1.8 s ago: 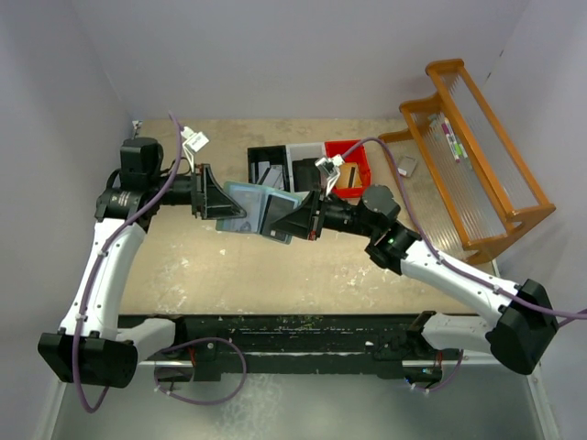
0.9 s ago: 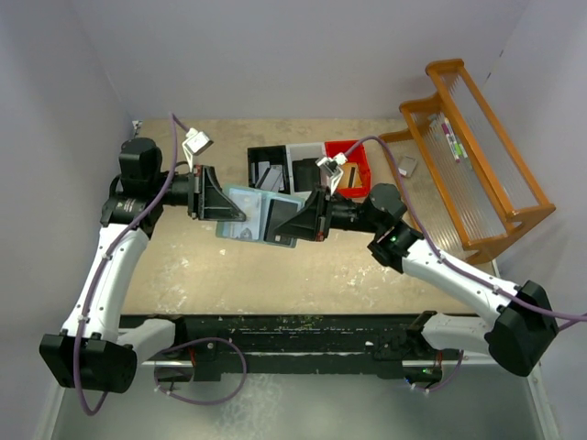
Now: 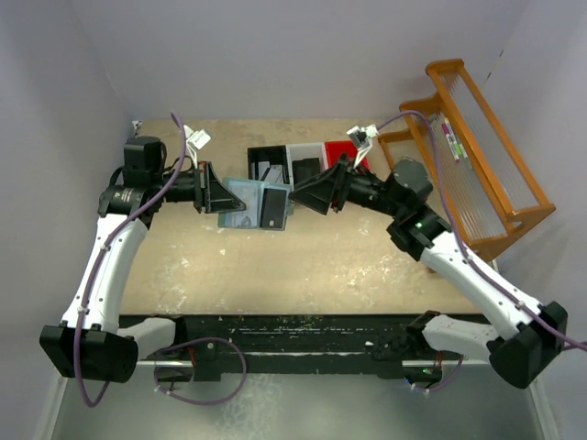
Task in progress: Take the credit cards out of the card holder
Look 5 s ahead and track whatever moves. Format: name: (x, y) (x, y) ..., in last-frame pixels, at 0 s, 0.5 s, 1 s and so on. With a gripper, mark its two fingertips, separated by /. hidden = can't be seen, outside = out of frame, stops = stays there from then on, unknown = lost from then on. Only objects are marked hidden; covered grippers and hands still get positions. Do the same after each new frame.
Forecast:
teal card holder: (255, 204) (254, 204) (252, 204) (252, 208) (256, 215) (260, 223) (262, 227) (263, 214) (265, 204) (269, 196) (272, 188)
black credit card: (272, 208) (272, 209) (272, 209) (271, 215) (275, 225) (279, 234) (280, 240) (274, 232) (270, 224) (268, 216) (266, 207)
silver credit card: (242, 204) (242, 205) (239, 204) (240, 205) (243, 212) (246, 218) (249, 220) (253, 203) (260, 190) (268, 181) (276, 173)
robot's left gripper: (245, 204)/(246, 204) (246, 205)/(247, 205) (245, 204)/(246, 204) (245, 204)/(245, 204) (246, 208)/(245, 208) (249, 218)/(248, 218) (251, 219)/(251, 219) (248, 207)/(250, 211) (247, 203)/(248, 204) (247, 212)/(247, 212) (244, 209)/(250, 220)
robot's right gripper: (289, 193)/(294, 187) (260, 211)/(262, 207) (252, 214)/(254, 211) (255, 215)/(254, 215) (263, 189)/(266, 173) (254, 216)/(252, 200) (252, 213)/(251, 212) (262, 192)/(262, 192) (257, 196)/(259, 193) (252, 214)/(252, 214) (262, 189)/(263, 189)

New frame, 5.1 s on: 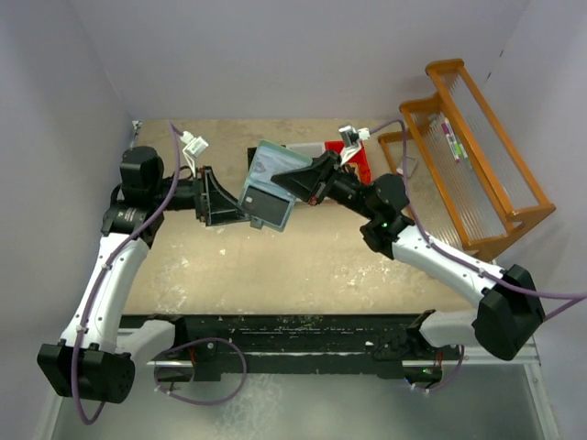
teal card holder: (273, 186) (271, 182) (267, 188) (263, 196) (265, 191) (270, 191) (270, 194) (267, 198) (264, 202) stops
black credit card: (266, 205) (258, 201) (254, 205) (250, 211) (247, 200) (251, 196) (252, 198) (253, 200) (253, 203) stops
silver credit card: (278, 170) (276, 167) (274, 172) (272, 180) (279, 184) (286, 188) (287, 191) (284, 196) (280, 201) stops
robot's left gripper: (248, 207)/(251, 214) (251, 199)/(251, 199) (248, 204)/(248, 204) (245, 211)/(247, 214) (251, 207)/(252, 209) (251, 201)/(251, 202) (251, 202)/(250, 202) (251, 204)/(251, 204) (252, 209)/(252, 209) stops
robot's right gripper: (272, 176)/(272, 176) (268, 170)/(268, 170) (267, 176)/(269, 170) (271, 202)/(271, 202) (276, 193)/(276, 193) (275, 199)/(275, 199) (274, 199)/(274, 199) (304, 188)/(311, 187) (279, 202)/(282, 199) (266, 210)/(266, 207) (261, 210)/(259, 209)

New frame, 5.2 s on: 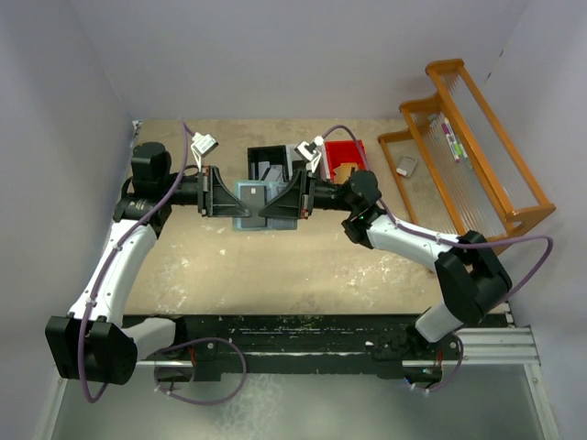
black credit card: (253, 206) (252, 207) (252, 208) (252, 208) (252, 207) (252, 207) (269, 199) (295, 181) (320, 156) (310, 172) (308, 173)
robot's right gripper: (260, 212)/(259, 211) (262, 213)/(261, 213) (263, 204)/(263, 204) (266, 200)/(265, 200) (265, 200)/(265, 200) (263, 201)/(263, 201) (273, 202)/(273, 202) (311, 178)/(311, 178) (330, 154)/(330, 154) (309, 166)/(309, 166) (306, 173)/(307, 173)

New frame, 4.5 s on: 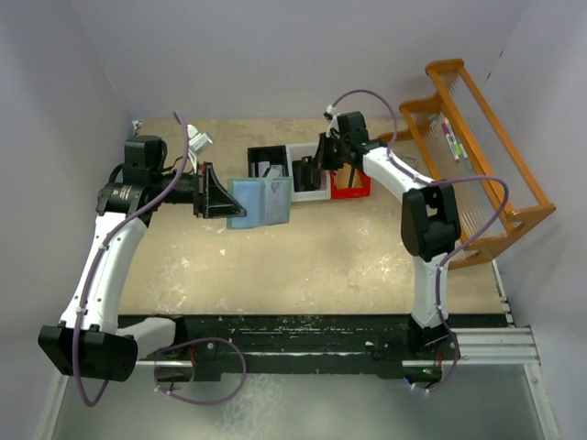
silver credit card: (277, 202) (277, 203) (278, 202) (281, 199) (282, 199) (281, 200) (282, 199) (279, 198) (276, 197) (268, 198) (259, 198)
robot's right gripper: (311, 167)/(311, 167) (306, 174)/(306, 174) (300, 146)/(318, 145) (296, 203)/(298, 199) (296, 211)/(288, 204) (305, 217)/(295, 208) (296, 207)/(294, 205) (295, 204)/(295, 203) (293, 199)/(293, 198) (285, 205)/(285, 204) (283, 192)/(284, 191)

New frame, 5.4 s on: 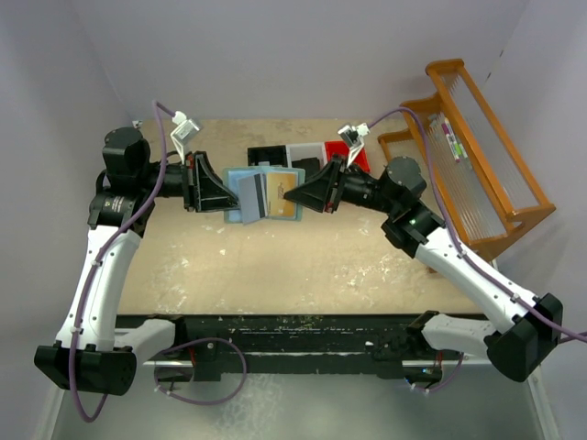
robot's left gripper: (245, 200)/(244, 202) (246, 200)/(245, 207) (247, 203)/(246, 213) (247, 204)/(247, 207) (246, 208)/(246, 210) (247, 204)/(248, 205) (247, 207)/(248, 208) (248, 210)/(248, 211) stops
robot's right gripper: (284, 194)/(286, 191) (285, 186)/(285, 186) (291, 189)/(291, 189) (285, 195)/(286, 195) (282, 204)/(285, 199) (304, 180)/(323, 170) (274, 198)/(279, 190) (262, 206)/(262, 202) (255, 209)/(255, 209) (257, 213)/(256, 212) (263, 210)/(263, 210)

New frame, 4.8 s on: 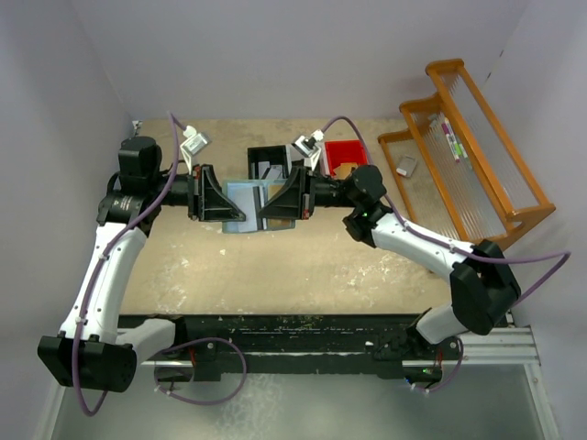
teal card holder: (259, 205) (258, 203) (257, 200) (257, 198) (258, 197) (258, 196) (258, 196) (258, 192) (258, 187) (258, 188) (261, 194)
silver credit card: (246, 208) (271, 197) (295, 186) (289, 177) (273, 169) (268, 170) (268, 173) hidden hidden hidden (268, 174)
gold credit card: (280, 205) (279, 202) (277, 200) (278, 198) (279, 197) (279, 196) (279, 195) (280, 190) (280, 185) (277, 186) (274, 190)
robot's left gripper: (246, 213)/(246, 214) (246, 213)/(246, 214) (246, 208)/(246, 210) (245, 208)/(245, 210) (245, 206)/(244, 208) (244, 206)/(244, 207) (244, 206)/(243, 208) (243, 201)/(243, 203) (244, 197)/(243, 199) (244, 197)/(244, 198) (243, 194)/(246, 208)
robot's right gripper: (258, 212)/(258, 212) (271, 209)/(271, 209) (307, 190)/(307, 190) (299, 170)/(299, 170) (266, 172)/(266, 172) (269, 174)/(271, 174) (266, 156)/(276, 157) (295, 183)/(304, 179) (307, 202)/(298, 192) (290, 193)/(289, 192) (283, 185)/(283, 184)

